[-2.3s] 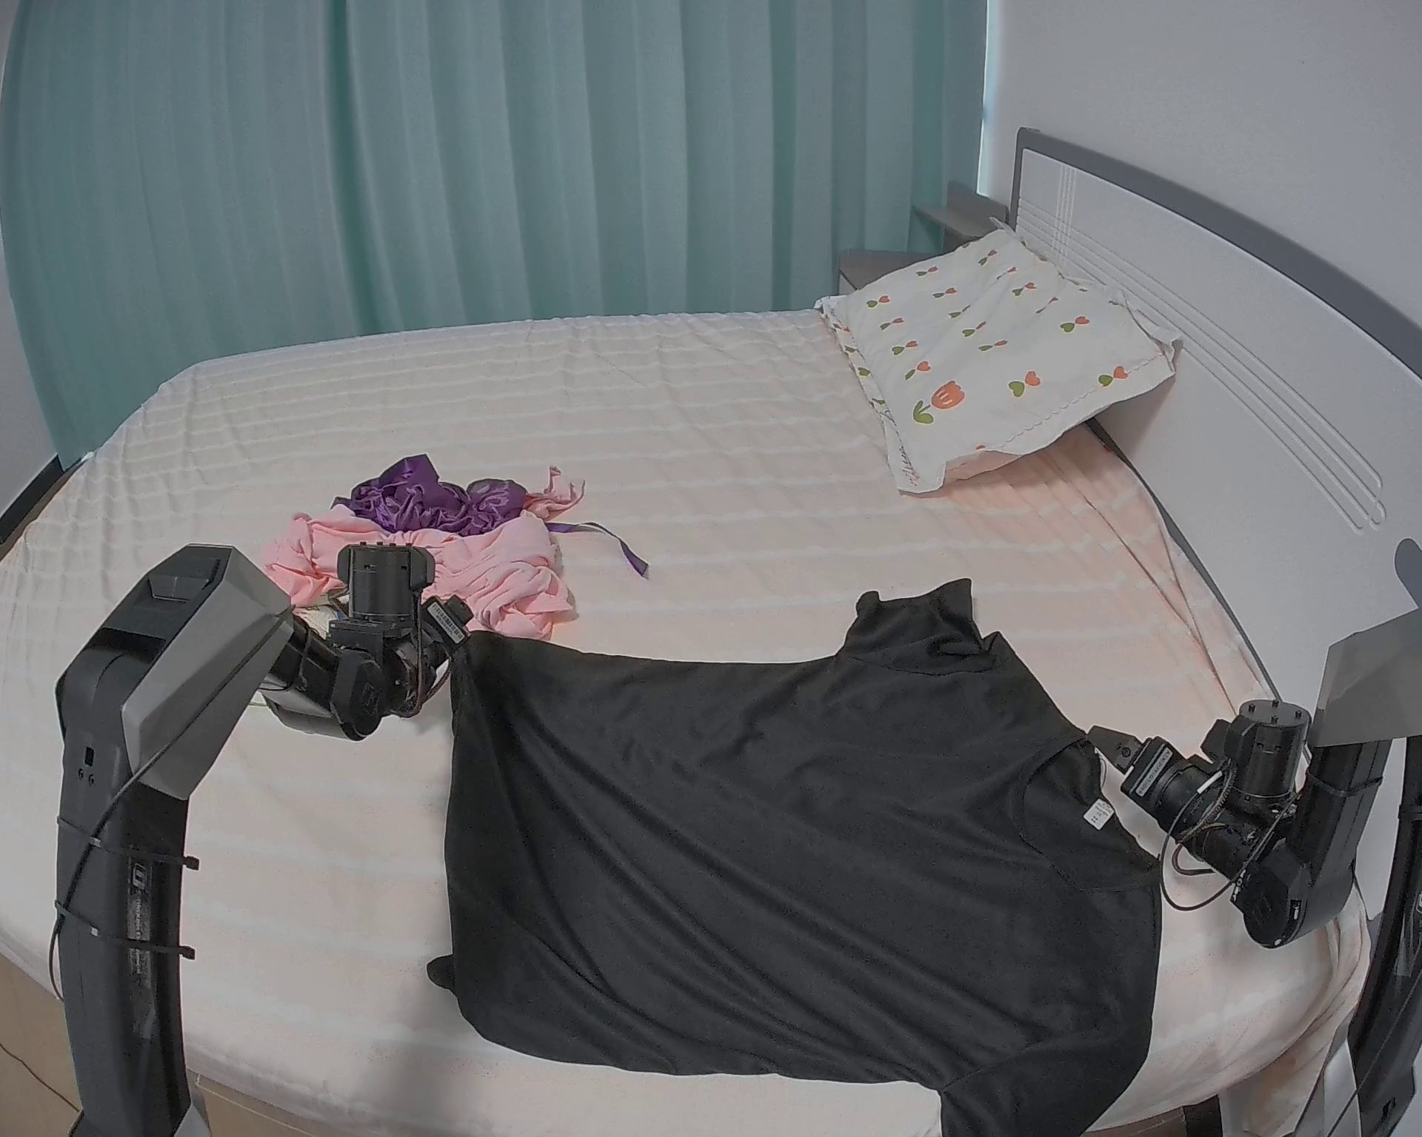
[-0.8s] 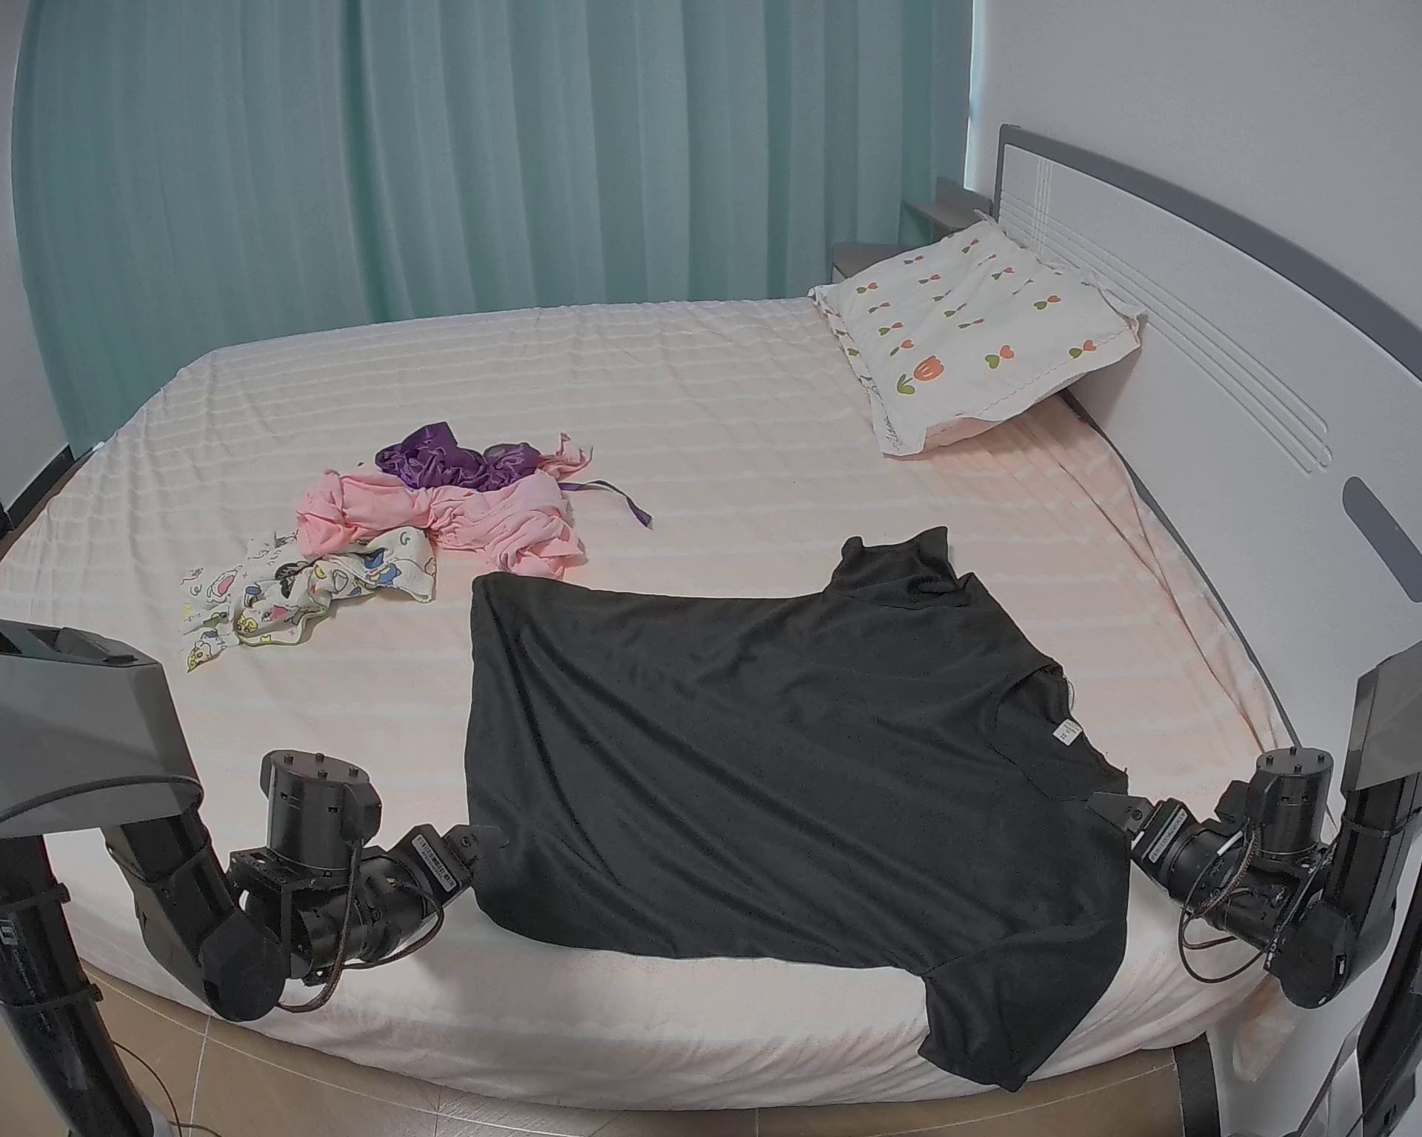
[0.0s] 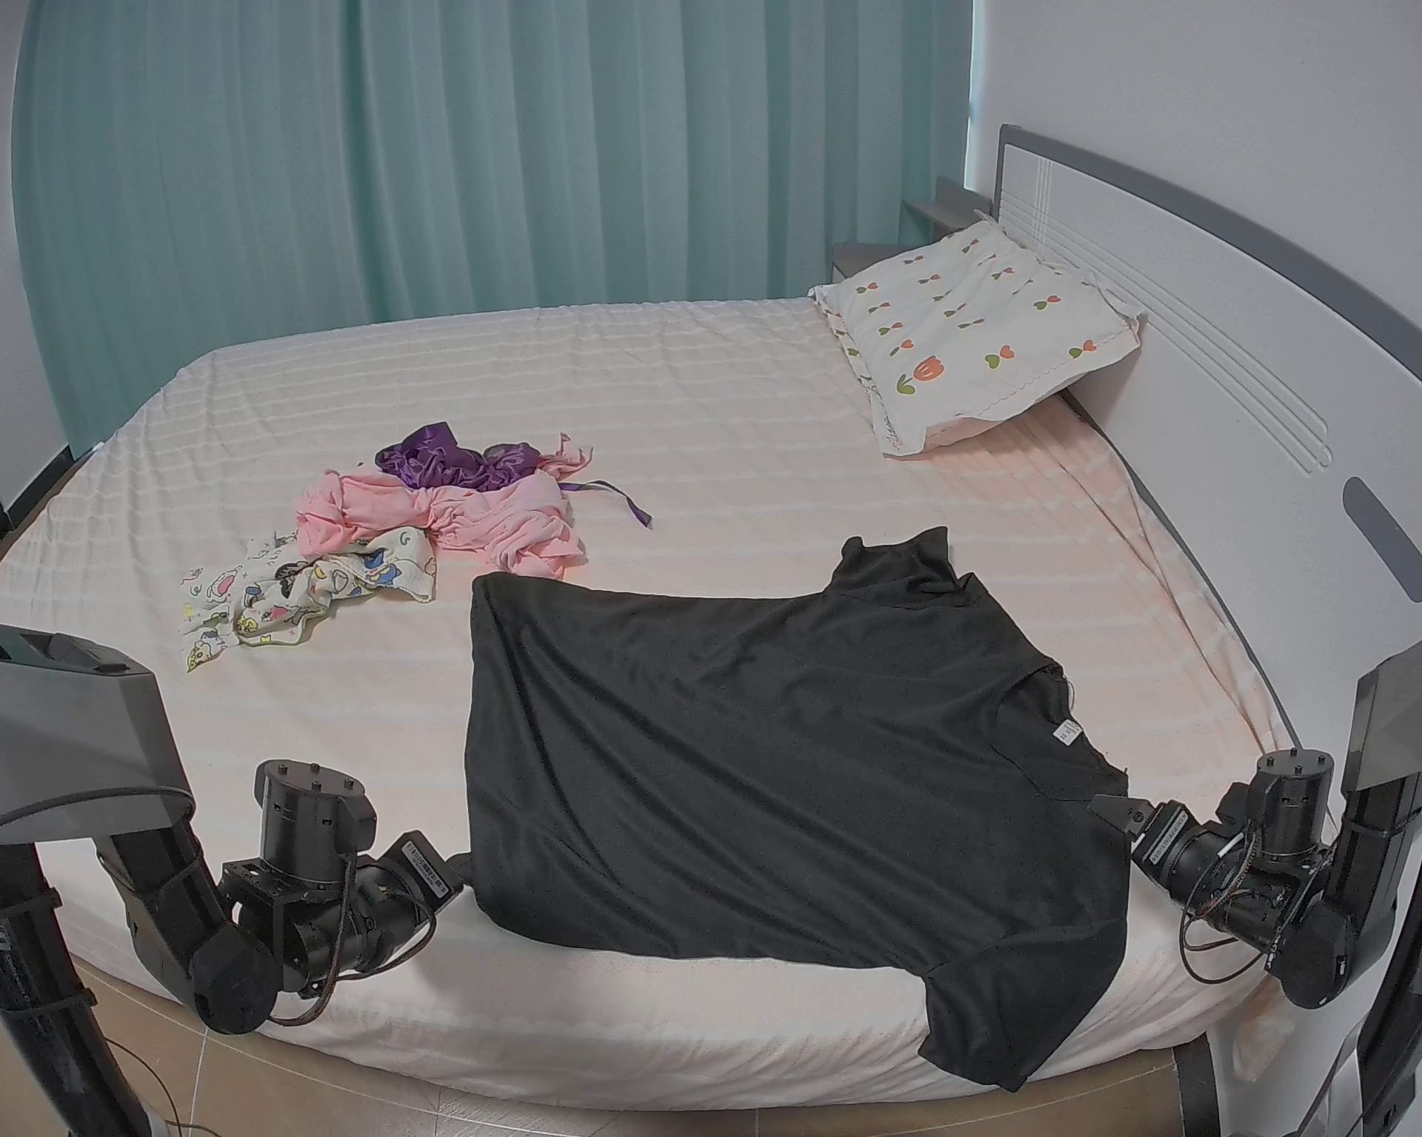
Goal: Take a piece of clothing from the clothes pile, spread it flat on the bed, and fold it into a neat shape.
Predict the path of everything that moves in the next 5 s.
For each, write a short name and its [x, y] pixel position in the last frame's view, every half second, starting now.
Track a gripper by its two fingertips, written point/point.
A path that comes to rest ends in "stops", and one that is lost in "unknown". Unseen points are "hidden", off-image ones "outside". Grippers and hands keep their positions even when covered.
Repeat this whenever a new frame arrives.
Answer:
black T-shirt: [815, 784] [815, 784] [814, 784] [814, 784] [807, 787] [794, 792] [789, 796] stops
robot's left gripper: [452, 880]/[456, 876] [442, 884]/[461, 867] [439, 883]/[500, 810] [463, 871]/[467, 867] [415, 906]/[420, 903] [362, 916]/[367, 914] [353, 935]/[358, 933] [351, 962]/[357, 961] [336, 978]/[370, 968] [297, 951]/[382, 918] [248, 870]/[319, 823]
robot's right gripper: [1096, 802]/[1147, 857] [1095, 803]/[1145, 859] [1093, 803]/[1144, 858] [1093, 802]/[1144, 858] [1093, 812]/[1141, 866] [1079, 838]/[1130, 887] [1080, 868]/[1103, 889] [1110, 888]/[1113, 890] [1108, 888]/[1120, 895] [1090, 858]/[1145, 894] [1092, 850]/[1147, 888]

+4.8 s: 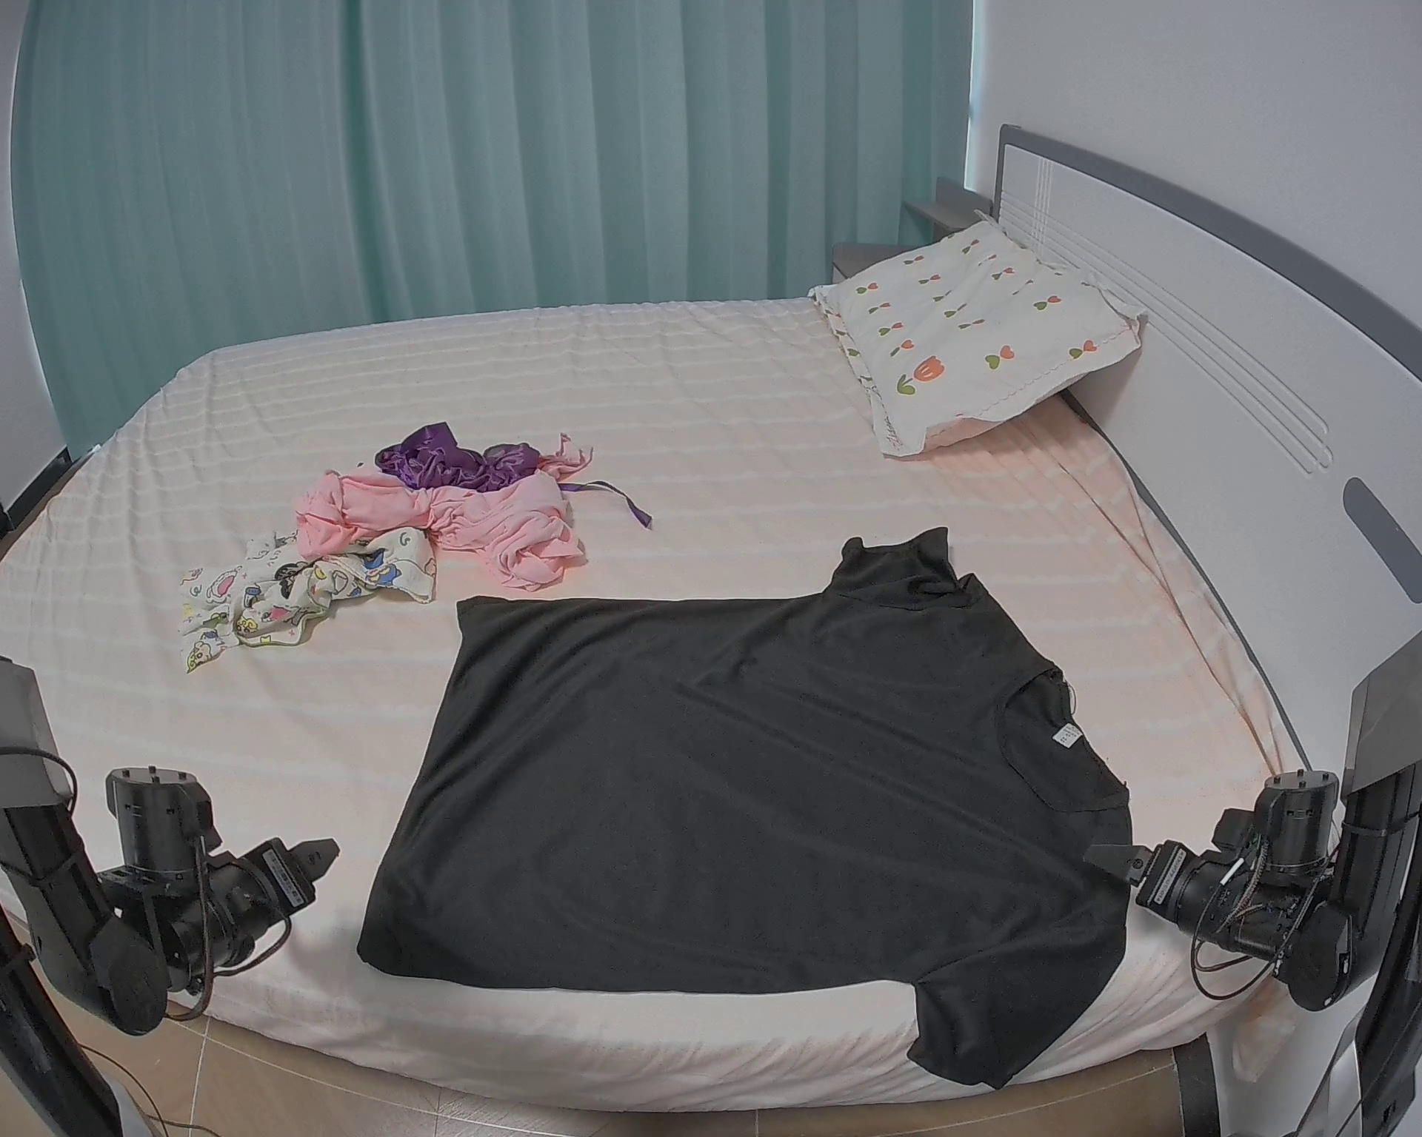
black T-shirt: [787, 804] [789, 804] [802, 806] [831, 817] [829, 855] [827, 876] stops
robot's left gripper: [259, 893]/[335, 850] [252, 853]/[315, 796] [255, 851]/[316, 793] [268, 863]/[326, 802] [314, 843]/[375, 782] [381, 772]/[442, 709] [452, 672]/[514, 611] [484, 684]/[548, 628] [472, 694]/[540, 641] [492, 659]/[497, 656] [464, 654]/[472, 648]
robot's right gripper: [1093, 851]/[1148, 888] [1091, 852]/[1146, 889] [1091, 852]/[1146, 889] [1113, 824]/[1169, 863] [1124, 801]/[1180, 842] [1120, 808]/[1176, 848] [1117, 814]/[1173, 854] [1111, 820]/[1167, 859] stops

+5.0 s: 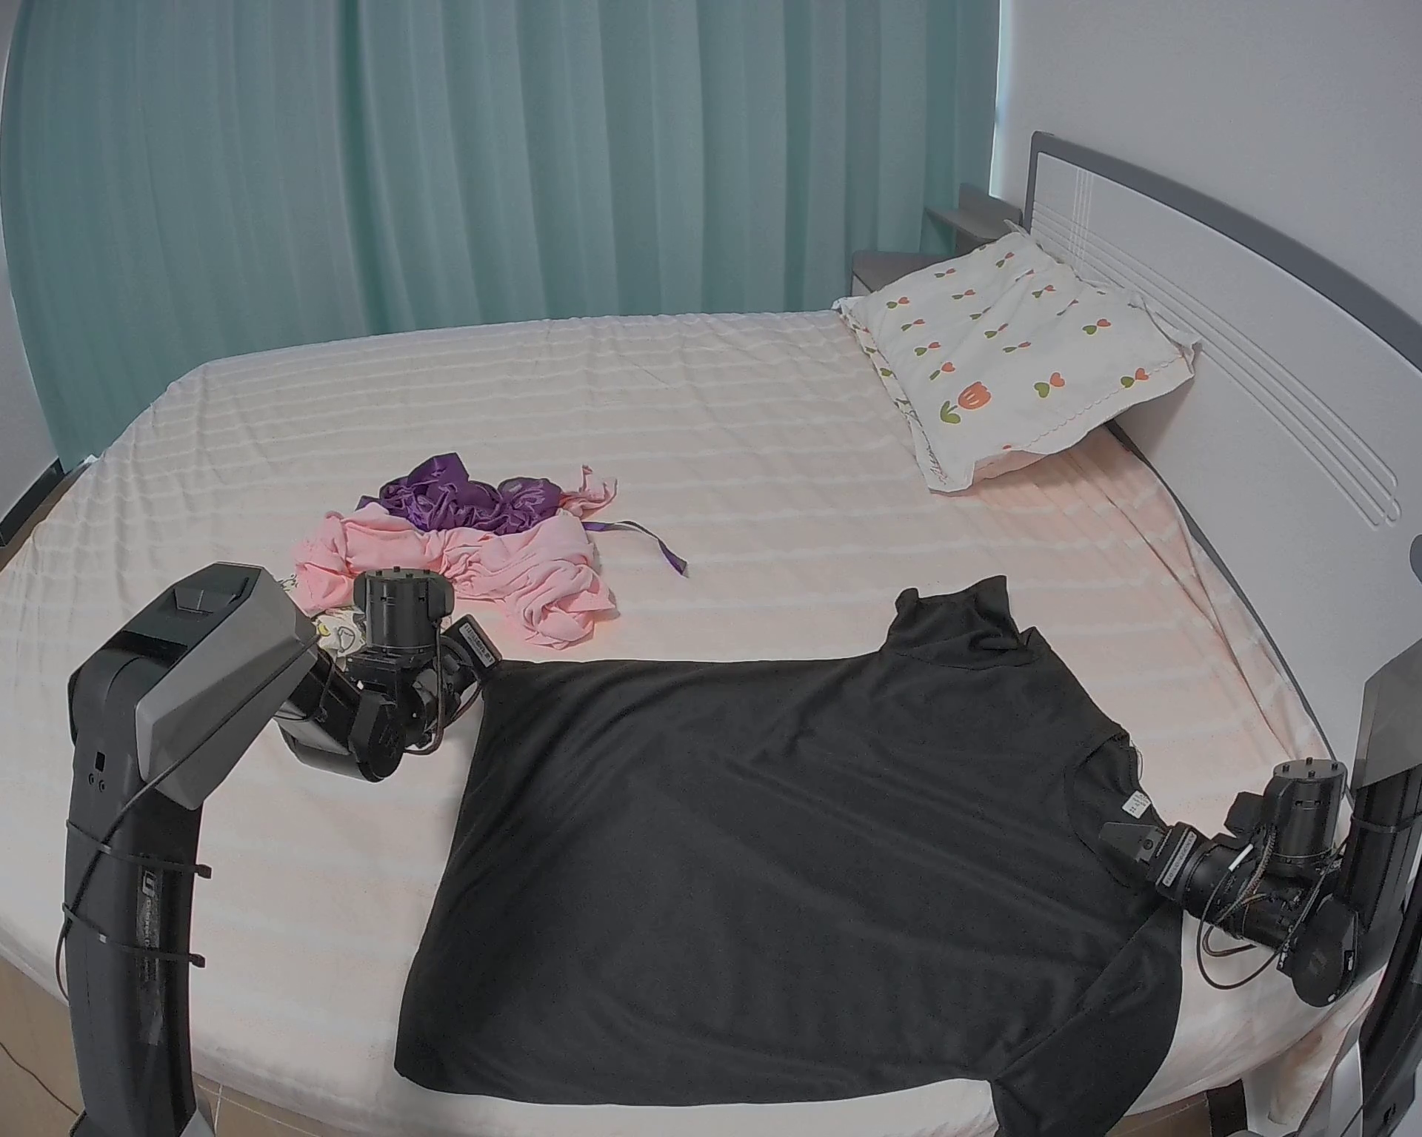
black T-shirt: [827, 884] [827, 884] [827, 884] [819, 879] [815, 880] [816, 874] [817, 838] [819, 796] [820, 775] stops
robot's left gripper: [464, 654]/[472, 648] [464, 687]/[534, 637] [493, 673]/[514, 659] [476, 652]/[480, 648] [457, 655]/[480, 637] [425, 699]/[494, 643] [412, 840]/[489, 781] [381, 938]/[467, 892] [409, 959]/[493, 909] [431, 943]/[499, 881] [453, 914]/[457, 911]

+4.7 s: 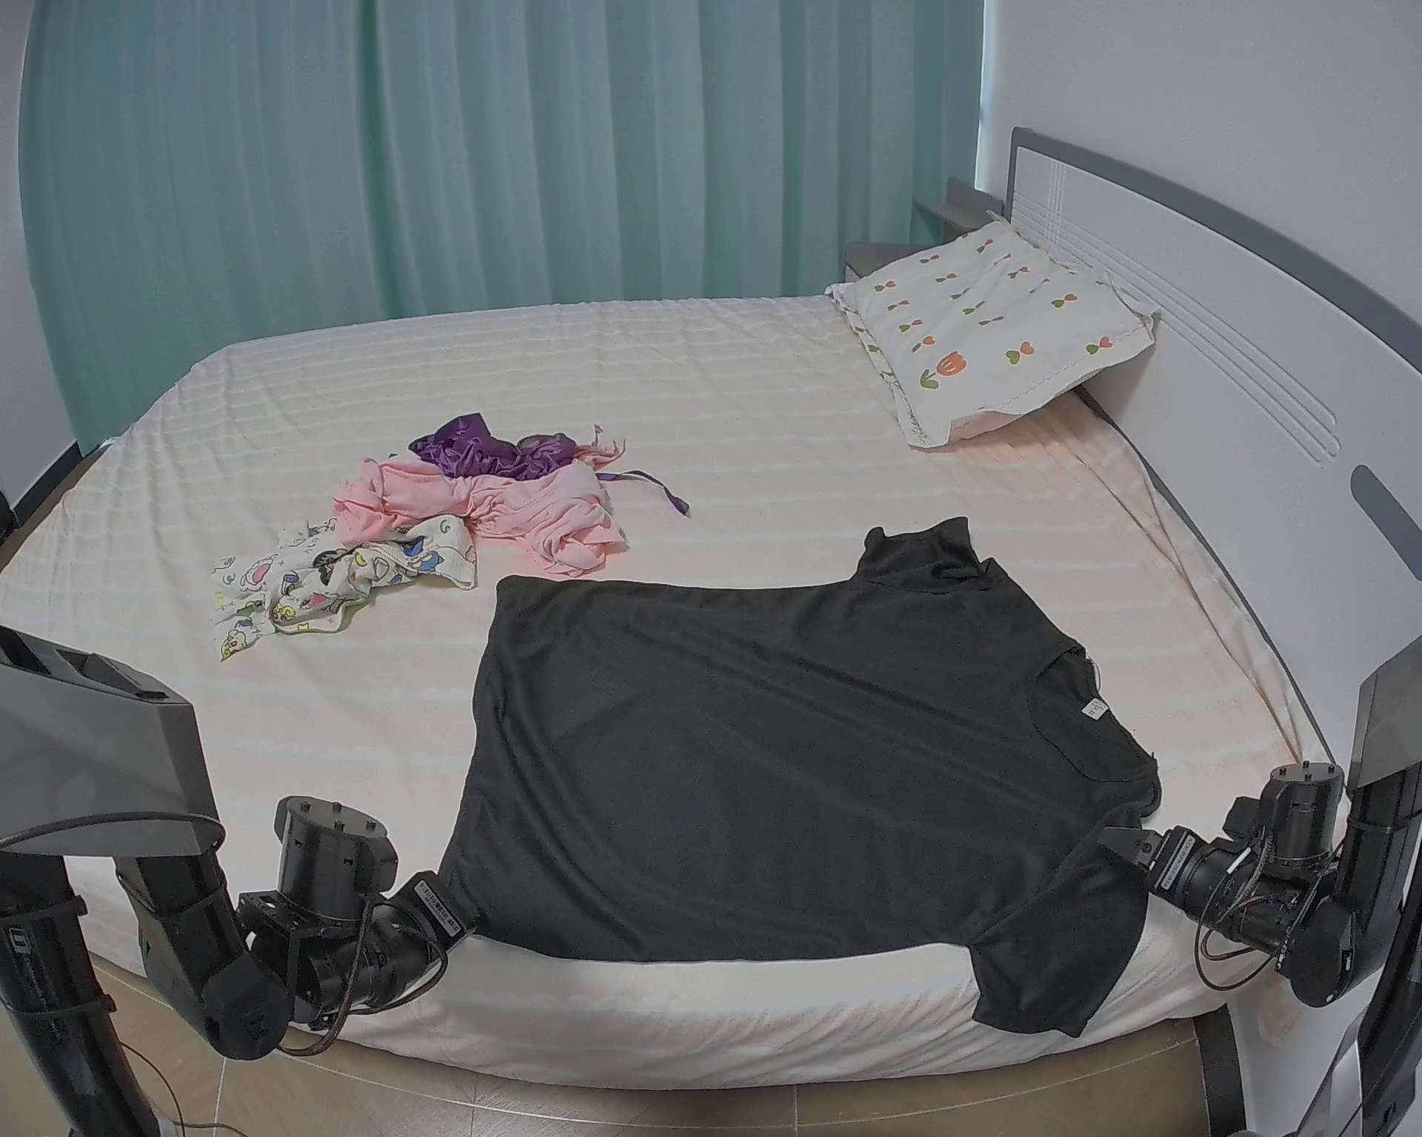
black T-shirt: [820, 773] [819, 772] [818, 771] [818, 769] [818, 764] [813, 751] stops
robot's left gripper: [453, 929]/[476, 909] [451, 906]/[456, 902] [452, 911]/[456, 907] [447, 906]/[450, 902] stops
robot's right gripper: [1106, 833]/[1163, 873] [1105, 839]/[1162, 878] [1098, 844]/[1151, 882] [1093, 852]/[1134, 878] [1119, 828]/[1122, 830] [1108, 785]/[1110, 787] [1088, 756]/[1091, 758] [1072, 742]/[1127, 778] [1123, 764]/[1175, 806] [1078, 857]/[1136, 888] [1050, 885]/[1110, 911]

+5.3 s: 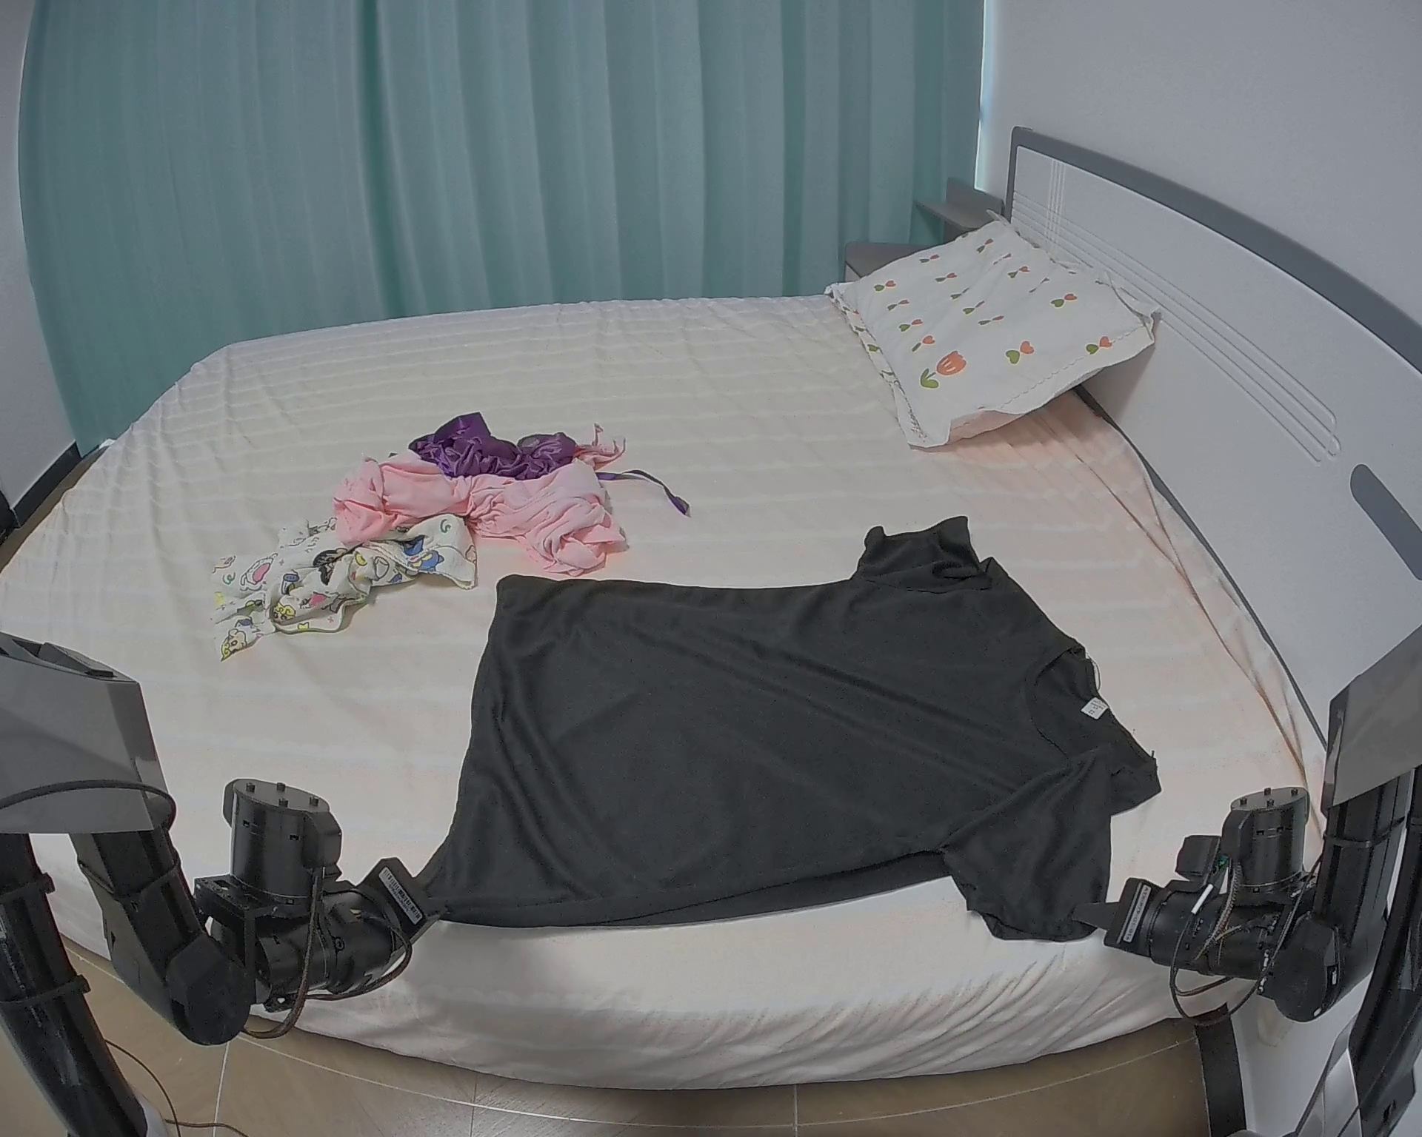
black T-shirt: [809, 742] [815, 753] [816, 768] [817, 782] [815, 795] [813, 803] [811, 789] [813, 770] [815, 751] stops
robot's left gripper: [440, 912]/[444, 908] [428, 898]/[432, 895] [409, 921]/[413, 917] [396, 930]/[400, 927] [381, 969]/[386, 966] [385, 994]/[390, 991] [390, 936]/[394, 933] [391, 869]/[396, 865] [408, 838]/[412, 834] [432, 823]/[436, 818] [450, 814]/[453, 809]
robot's right gripper: [1078, 908]/[1086, 911] [1118, 936]/[1122, 937] [1150, 968]/[1155, 969] [1167, 979]/[1170, 980] [1176, 979]/[1180, 980] [1199, 974]/[1203, 975] [1198, 891]/[1201, 893] [1147, 749]/[1151, 752] [1122, 673]/[1126, 676] [1097, 652]/[1101, 656] [1086, 656]/[1090, 660]

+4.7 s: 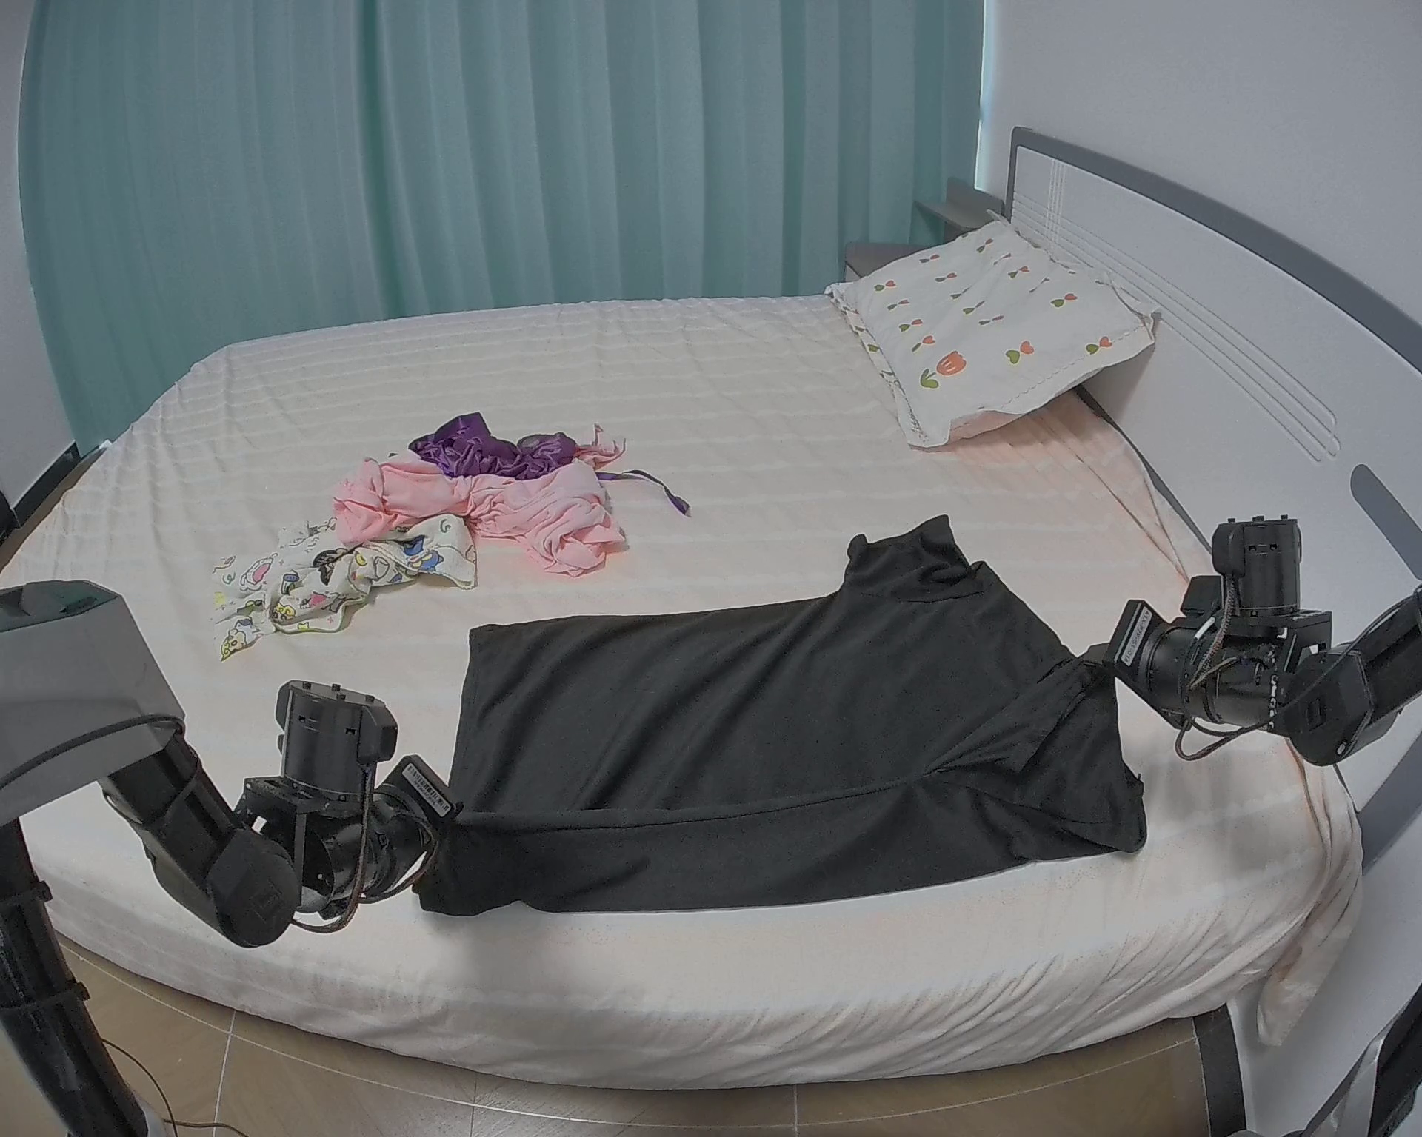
robot's left gripper: [440, 816]/[444, 812] [454, 814]/[458, 809] [417, 844]/[478, 768] [401, 840]/[452, 757] [400, 849]/[451, 766] [402, 855]/[454, 773] [415, 855]/[470, 775] [426, 820]/[488, 750] [434, 806]/[502, 758] [431, 824]/[500, 781] [442, 817]/[487, 789]
robot's right gripper: [1090, 654]/[1094, 658] [1081, 669]/[1085, 672] [1076, 681]/[1080, 684] [1087, 702]/[1091, 705] [1100, 757]/[1104, 760] [1079, 768]/[1150, 813] [1088, 739]/[1147, 790] [1102, 760]/[1157, 813] [1096, 772]/[1151, 822] [1089, 790]/[1146, 839] [1089, 792]/[1145, 840]

